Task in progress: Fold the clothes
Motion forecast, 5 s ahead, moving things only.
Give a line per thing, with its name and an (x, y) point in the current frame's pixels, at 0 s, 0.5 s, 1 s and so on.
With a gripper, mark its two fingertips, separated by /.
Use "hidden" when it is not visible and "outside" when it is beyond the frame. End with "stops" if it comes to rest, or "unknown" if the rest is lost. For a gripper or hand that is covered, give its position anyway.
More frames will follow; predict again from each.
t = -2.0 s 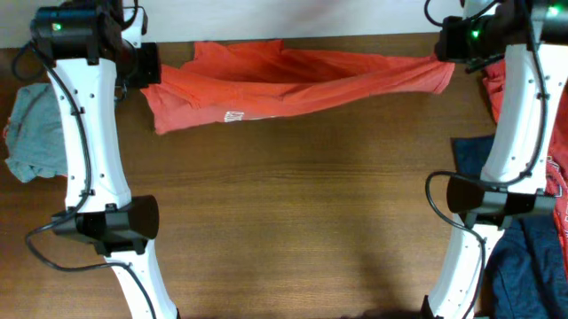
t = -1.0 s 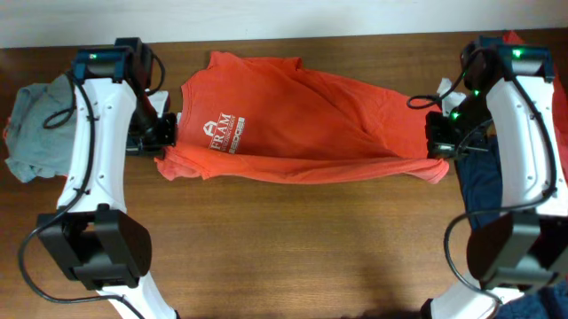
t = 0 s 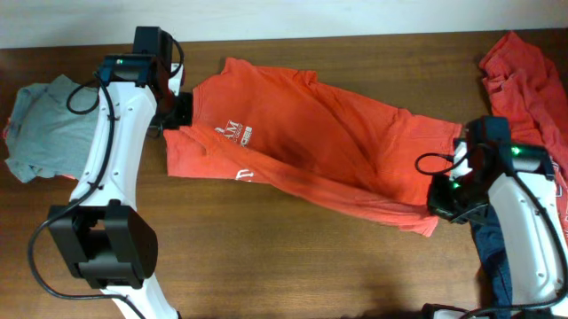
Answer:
robot's left gripper: (174, 122)/(174, 122) (187, 105)/(187, 105) (200, 112)/(200, 112) (203, 108)/(203, 108) (189, 108)/(207, 110) (180, 110)/(209, 113) (204, 85)/(227, 91) (204, 21)/(233, 30) (222, 53)/(249, 61) (228, 70)/(242, 74) (221, 74)/(221, 74)
robot's right gripper: (433, 212)/(437, 213) (439, 209)/(440, 209) (442, 196)/(443, 196) (456, 193)/(456, 193) (442, 189)/(466, 204) (443, 163)/(474, 180) (438, 151)/(468, 165) (449, 102)/(480, 113) (435, 109)/(466, 119) stops

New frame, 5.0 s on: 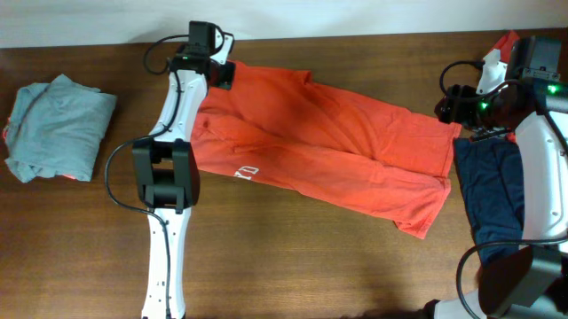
orange-red T-shirt with white lettering: (308, 144) (294, 139) (279, 135) (273, 133) (273, 133) (273, 133) (273, 133) (273, 133) (274, 135) stops
robot's left gripper: (221, 74)/(221, 74) (184, 84)/(184, 84) (162, 98)/(165, 97) (150, 54)/(176, 53) (163, 58)/(187, 58) (210, 69)/(233, 72) (213, 76)/(221, 77) (219, 79)/(219, 79) (215, 89)/(215, 90) (216, 111)/(224, 111) (203, 79)/(229, 82)
robot's right gripper: (435, 110)/(465, 119) (436, 106)/(466, 115) (411, 92)/(441, 99) (415, 74)/(446, 80) (400, 81)/(430, 85) (397, 87)/(427, 91) stops

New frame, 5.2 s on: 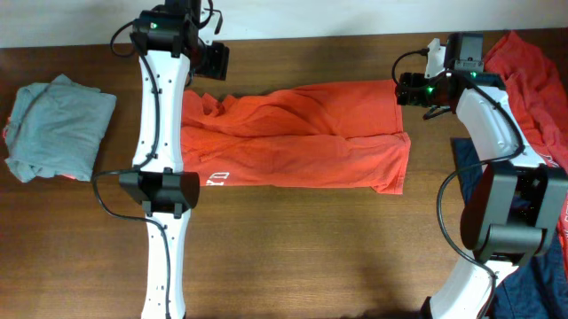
orange-red T-shirt with white lettering: (274, 139) (274, 139) (274, 139) (274, 139) (274, 138) (277, 141) (287, 147) stops
robot's left gripper: (198, 65)/(225, 68) (169, 88)/(194, 87) (184, 105)/(206, 104) (191, 94)/(191, 94) (188, 94)/(188, 94) (193, 102)/(193, 102) (190, 166)/(190, 166) (195, 118)/(205, 119) (177, 126)/(183, 126) (207, 114)/(220, 117) (223, 129)/(233, 132)

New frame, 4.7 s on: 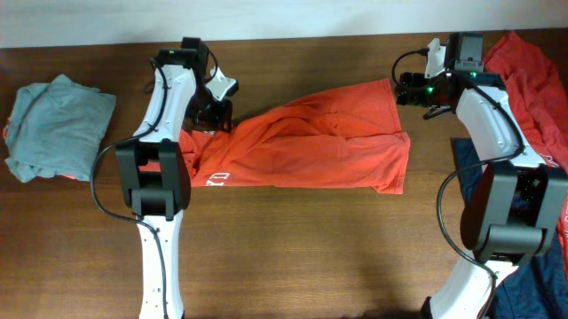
orange-red T-shirt with white lettering: (288, 149) (286, 147) (276, 137) (271, 134) (273, 135) (274, 133) (275, 121) (272, 99) (267, 114) (263, 126) (261, 130)
robot's left gripper: (219, 127)/(230, 129) (227, 130)/(227, 130) (209, 68)/(209, 68) (225, 64)/(225, 64) (230, 67)/(230, 67) (228, 66)/(228, 66) (223, 55)/(223, 55) (201, 31)/(201, 31) (196, 83)/(196, 83) (191, 113)/(191, 113) (170, 131)/(197, 136)
robot's right gripper: (396, 91)/(427, 94) (396, 91)/(427, 94) (397, 84)/(428, 86) (392, 68)/(424, 68) (351, 71)/(376, 73) (363, 73)/(364, 73) (382, 45)/(382, 45) (408, 61)/(408, 61) (407, 78)/(407, 78) (401, 99)/(401, 99) (386, 106)/(420, 110)

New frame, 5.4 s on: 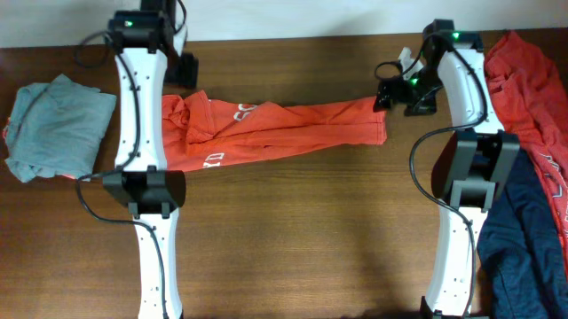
orange-red T-shirt with white lettering: (259, 130) (259, 130) (286, 131) (288, 131) (291, 131) (294, 130) (294, 130) (294, 130) (293, 132) (255, 127) (247, 121)
robot's left gripper: (156, 77)/(188, 80) (150, 64)/(184, 65) (122, 43)/(162, 43) (108, 35)/(156, 35) (111, 34)/(159, 34) (143, 57)/(184, 58) (196, 110)/(223, 113) (205, 124)/(226, 126) (222, 132)/(222, 132) (166, 111)/(166, 111) (200, 87)/(200, 87)
robot's right gripper: (373, 111)/(402, 115) (369, 122)/(370, 123) (415, 125)/(416, 125) (420, 97)/(421, 97) (336, 109)/(360, 104) (349, 101)/(384, 97) (378, 99)/(415, 100) stops

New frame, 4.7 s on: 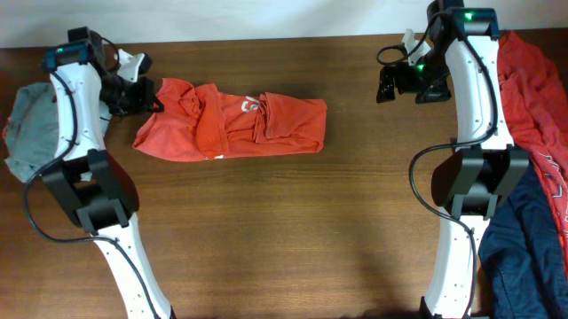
orange-red T-shirt with white lettering: (230, 123) (258, 119) (276, 121) (286, 124) (295, 125) stops
robot's left gripper: (163, 109)/(164, 109) (231, 75)/(231, 75) (298, 89)/(298, 89) (325, 109)/(325, 109) (338, 113)/(364, 133) (311, 37)/(342, 58) (175, 5)/(213, 12) (162, 33)/(201, 38) (157, 35)/(198, 39) stops
robot's right gripper: (378, 100)/(415, 101) (378, 100)/(414, 101) (382, 80)/(419, 81) (464, 29)/(500, 44) (472, 29)/(508, 45) (459, 39)/(495, 52) (335, 115)/(356, 106) (299, 116)/(315, 105) (310, 127)/(324, 120) (305, 121)/(309, 119) (313, 142)/(313, 142)

